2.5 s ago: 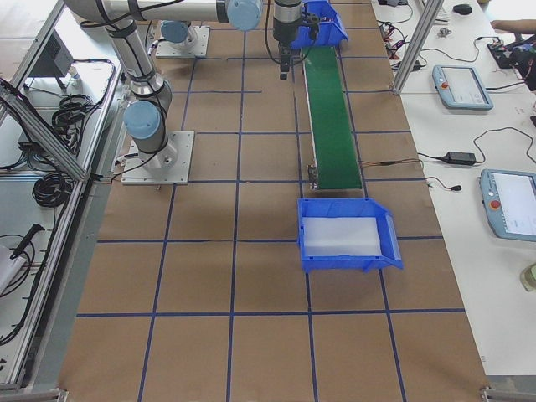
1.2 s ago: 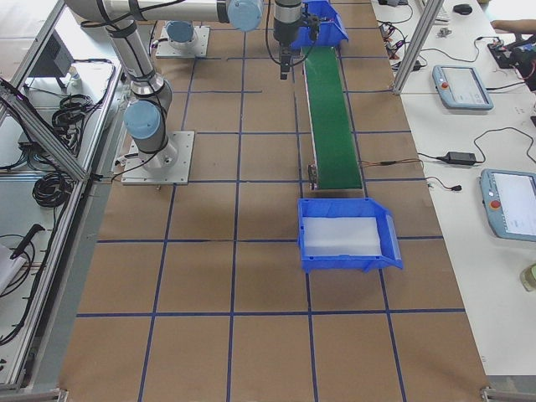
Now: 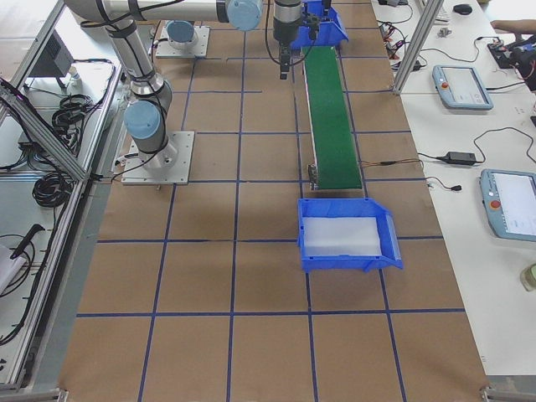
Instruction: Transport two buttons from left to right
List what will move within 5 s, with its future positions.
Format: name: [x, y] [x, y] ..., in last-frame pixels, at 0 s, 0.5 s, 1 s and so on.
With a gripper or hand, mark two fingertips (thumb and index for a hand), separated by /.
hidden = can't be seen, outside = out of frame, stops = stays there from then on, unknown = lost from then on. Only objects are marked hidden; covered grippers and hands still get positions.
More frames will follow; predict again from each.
robot's left gripper: [323, 8]/[324, 17] [321, 15]/[323, 24] [322, 19]/[323, 27] [322, 23]/[324, 31] stops

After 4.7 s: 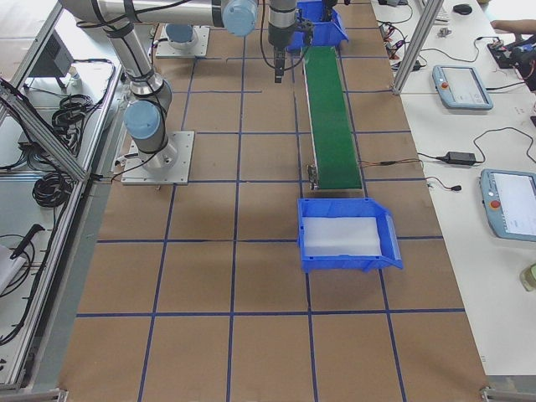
yellow-capped push button: hidden hidden [318, 12] [315, 3] [317, 17] [319, 32] [320, 45] [320, 54] [320, 56] [321, 58] [321, 60]
robot's left gripper: [323, 24]/[324, 31] [324, 24]/[325, 29] [324, 16]/[325, 20] outside/[321, 4] [320, 6]/[321, 11] [323, 26]/[325, 31] [324, 36]/[325, 41] [324, 31]/[327, 42] [329, 5]/[330, 15] outside/[324, 5] outside/[322, 5]

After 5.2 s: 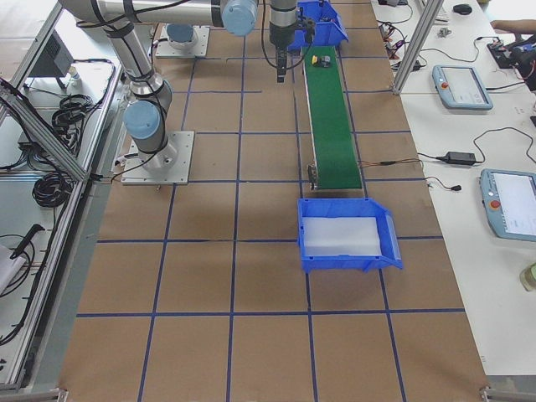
yellow-capped push button: [322, 61] [322, 63] [322, 65] [323, 68] [323, 70] [323, 72] [323, 74] [324, 77] [324, 79] [325, 81] [325, 84]
robot's left gripper: [333, 1]/[321, 8] [334, 8]/[320, 14] [333, 11]/[320, 18] [332, 14]/[318, 21] [330, 16]/[317, 22] [330, 17]/[317, 23] [328, 20]/[319, 24] [327, 21]/[321, 24] [328, 15]/[324, 18] [328, 8]/[324, 11] [328, 0]/[324, 3]
robot's right gripper: [280, 65]/[281, 81] [282, 64]/[283, 80] [286, 67]/[288, 83] [286, 68]/[287, 85] [287, 67]/[288, 84] [288, 65]/[290, 82] [289, 66]/[290, 82] [296, 73]/[297, 89] [314, 73]/[316, 88] [326, 76]/[328, 91] [330, 78]/[331, 93]

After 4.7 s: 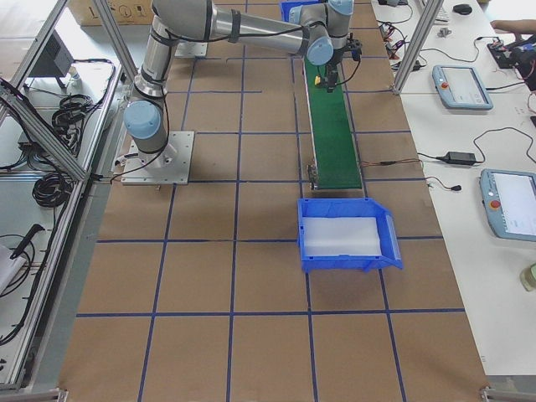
yellow-capped push button: [325, 82] [325, 84] [326, 86] [326, 88] [326, 90] [327, 92] [331, 108] [334, 131] [334, 159] [333, 190] [342, 216]
robot's left gripper: [328, 6]/[324, 9] outside/[325, 3] [328, 1]/[325, 5] [327, 10]/[325, 14] [330, 25]/[327, 29] [330, 36]/[328, 40] [328, 40]/[326, 43] [329, 34]/[324, 43] [329, 19]/[324, 30] outside/[309, 6] outside
robot's right gripper: [328, 77]/[330, 92] [331, 78]/[331, 93] [332, 78]/[332, 92] [334, 81]/[334, 94] [335, 83]/[336, 94] [337, 88]/[338, 94] [341, 100]/[343, 106] [345, 125]/[348, 132] [345, 155]/[349, 163] [343, 181]/[347, 190] [351, 210]/[356, 219]

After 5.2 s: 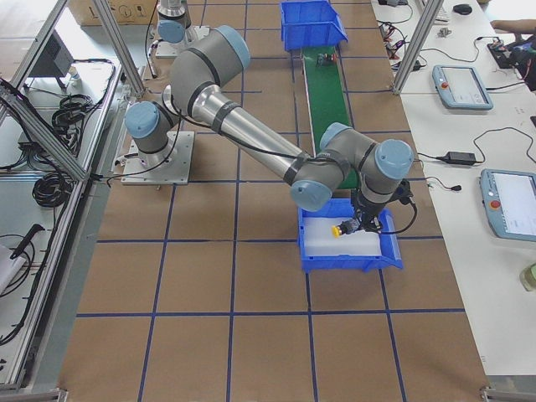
yellow-capped push button: [346, 228] [353, 234] [357, 237] [358, 238] stops
red-capped push button: [326, 59] [326, 61] [327, 63] [327, 65] [328, 66] [328, 69] [329, 71] [329, 73] [330, 75] [331, 77] hidden
robot's right gripper: [357, 218]/[362, 227] [365, 224]/[371, 233] [368, 229]/[373, 237] [369, 230]/[374, 239] [370, 229]/[374, 238] [370, 228]/[375, 238] [368, 222]/[377, 238] [366, 209]/[376, 227] [366, 192]/[378, 211] [374, 152]/[386, 169] [371, 118]/[381, 134]

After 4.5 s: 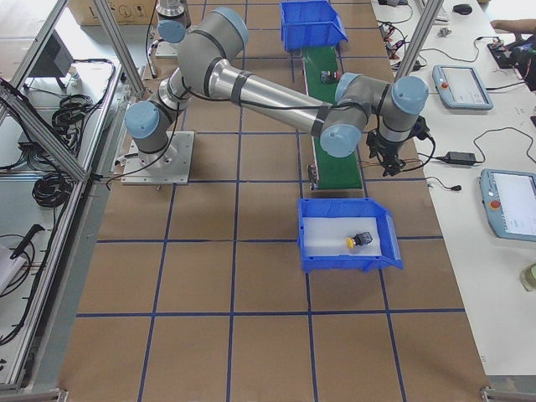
red-capped push button: [331, 77] hidden hidden [332, 84] [332, 86] [332, 88] [332, 90] [333, 92] [333, 94] [333, 95] [337, 115]
human hand: [496, 27]/[491, 23] [496, 27]/[491, 23] [496, 27]/[491, 23] [496, 27]/[491, 23] [496, 27]/[491, 23] [496, 27]/[491, 23] outside outside outside [501, 36]/[498, 40] outside
robot's right gripper: [374, 150]/[386, 166] [371, 116]/[380, 132] [360, 101]/[365, 116] [348, 88]/[351, 102] [335, 85]/[337, 98] [329, 80]/[331, 93] [328, 79]/[329, 92] [330, 84]/[331, 96] [330, 86]/[332, 97] [331, 90]/[333, 99] [336, 99]/[337, 104]

